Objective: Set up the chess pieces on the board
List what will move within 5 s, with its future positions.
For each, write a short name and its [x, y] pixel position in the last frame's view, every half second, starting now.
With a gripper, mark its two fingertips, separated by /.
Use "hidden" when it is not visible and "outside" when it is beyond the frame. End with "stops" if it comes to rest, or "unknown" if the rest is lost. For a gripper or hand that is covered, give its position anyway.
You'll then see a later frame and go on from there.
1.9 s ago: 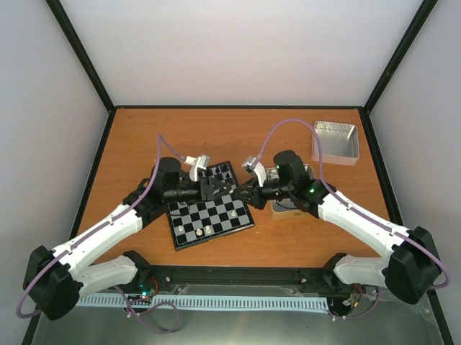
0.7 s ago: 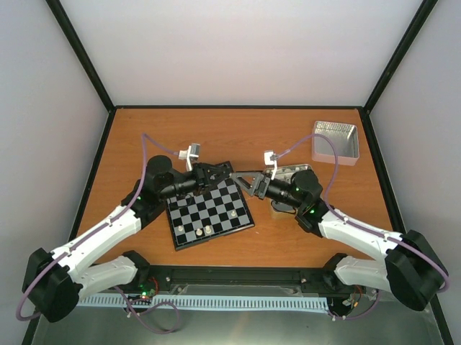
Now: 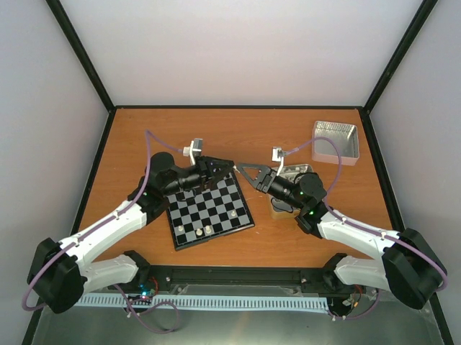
white chess bishop: [235, 168] [231, 175] [228, 188] [223, 229] [221, 227] stops
left gripper: [234, 163]/[232, 170] [214, 166]/[212, 177] [192, 170]/[191, 184] [167, 176]/[169, 193] [166, 178]/[168, 195] [165, 178]/[167, 196] [168, 180]/[169, 196] [173, 181]/[174, 196] [179, 180]/[180, 196] stops
right gripper: [238, 165]/[237, 170] [235, 173]/[234, 177] [230, 185]/[231, 189] [223, 226]/[226, 228] [219, 225]/[223, 226] [217, 217]/[223, 219] [246, 196]/[252, 199] [277, 181]/[283, 184] stops

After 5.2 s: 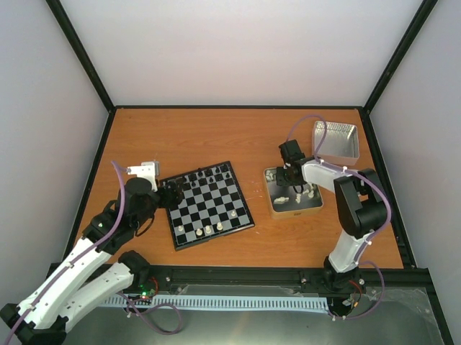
white chess pawn: hidden [261, 163] [226, 183] [219, 186] [219, 185] [220, 183] hidden hidden hidden hidden [188, 226]
left gripper: [183, 180]/[184, 196] [201, 179]/[200, 192] [219, 178]/[216, 187] [222, 180]/[219, 186] [222, 181]/[219, 185] [214, 189]/[212, 194] [193, 211]/[191, 217] [192, 221]/[188, 227] [192, 224]/[188, 229] [193, 217]/[189, 225] [194, 199]/[192, 212]
right gripper: [279, 180]/[283, 182] [261, 164]/[261, 167] [228, 181]/[227, 186] [221, 184]/[220, 188] [222, 182]/[221, 188] [225, 178]/[223, 188] [232, 180]/[229, 187] [233, 180]/[230, 186] [233, 180]/[230, 186] [244, 180]/[243, 186] [280, 180]/[284, 185]

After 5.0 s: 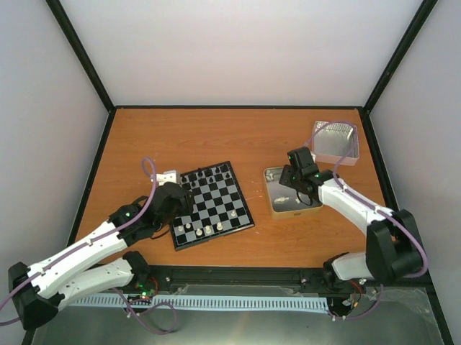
white chess rook: hidden hidden hidden hidden [264, 163] [242, 176] [239, 181] [240, 180] hidden hidden hidden
left gripper: [194, 199]/[192, 211] [193, 197]/[190, 210] [193, 196]/[190, 210] [196, 194]/[193, 208] [225, 170]/[221, 181] [241, 169]/[236, 175] [241, 175]/[237, 180] [241, 178]/[238, 181] [216, 201]/[213, 206] [192, 227]/[189, 233] [189, 230]/[185, 236]
right gripper: [281, 180]/[285, 185] [284, 182]/[290, 185] [285, 182]/[291, 184] [283, 180]/[287, 182] [264, 167]/[264, 170] [244, 176]/[243, 180] [240, 179]/[239, 184] [241, 178]/[239, 185] [243, 175]/[238, 182] [246, 172]/[237, 180] [246, 171]/[238, 179]

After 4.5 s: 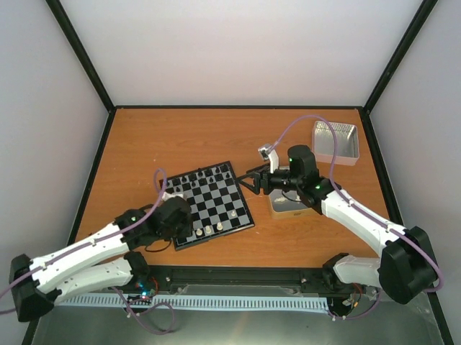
white chess pawn: hidden hidden hidden hidden [271, 175] [271, 175] [271, 175] hidden hidden [233, 180] [225, 180]
left gripper: [192, 226]/[189, 233] [189, 230]/[185, 236] [186, 234]/[181, 239] [185, 227]/[181, 234] [186, 212]/[183, 223] [195, 193]/[192, 207] [210, 188]/[207, 202] [211, 187]/[208, 201] [207, 182]/[205, 196] [217, 172]/[213, 185] [225, 174]/[221, 181]
right gripper: [246, 172]/[237, 180] [246, 171]/[238, 179] [247, 171]/[238, 179] [259, 170]/[252, 178] [279, 167]/[275, 178] [283, 170]/[281, 181] [273, 174]/[273, 183] [268, 175]/[270, 180] [269, 175]/[270, 179] [238, 178]/[237, 182] [227, 178]/[226, 183]

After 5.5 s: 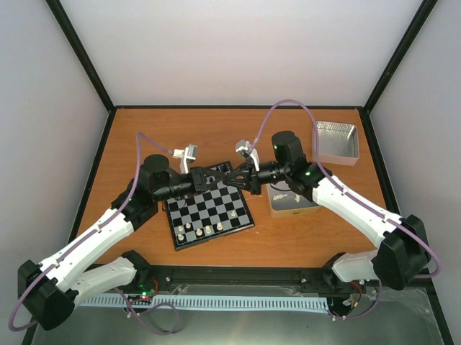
white chess pawn: [223, 180] [223, 175] [221, 165] [223, 162] [223, 162] [226, 168] hidden hidden hidden [241, 211] [241, 211]
left gripper: [225, 175]/[222, 180] [223, 171]/[220, 175] [223, 159]/[220, 166] [225, 156]/[221, 163] [225, 157]/[221, 163] [209, 161]/[206, 172] [185, 168]/[185, 184] [172, 173]/[174, 190] [172, 173]/[174, 190] [172, 173]/[174, 190] [177, 175]/[178, 192]
right gripper: [225, 176]/[224, 183] [229, 170]/[225, 180] [226, 161]/[223, 167] [225, 160]/[223, 164] [225, 161]/[224, 165] [228, 167]/[228, 172] [234, 190]/[236, 193] [238, 212]/[242, 213] [238, 212]/[243, 212] [245, 187]/[250, 193] [278, 178]/[284, 182]

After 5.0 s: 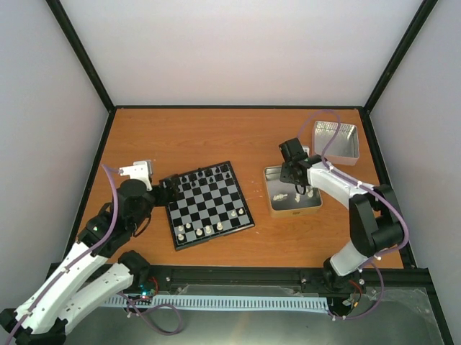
left gripper: [177, 175]/[178, 192] [181, 178]/[182, 193] [186, 177]/[186, 192] [186, 177]/[186, 192] [189, 176]/[188, 191] [191, 175]/[190, 191] [218, 177]/[213, 188] [233, 171]/[229, 178] stops
right gripper: [281, 178]/[287, 181] [285, 176]/[291, 180] [287, 176]/[293, 180] [290, 176]/[295, 179] [291, 176]/[294, 179] [290, 177]/[293, 180] [275, 170]/[275, 174] [243, 173]/[242, 177] [235, 174]/[235, 178] [234, 173]/[234, 178] [233, 170]/[233, 177]

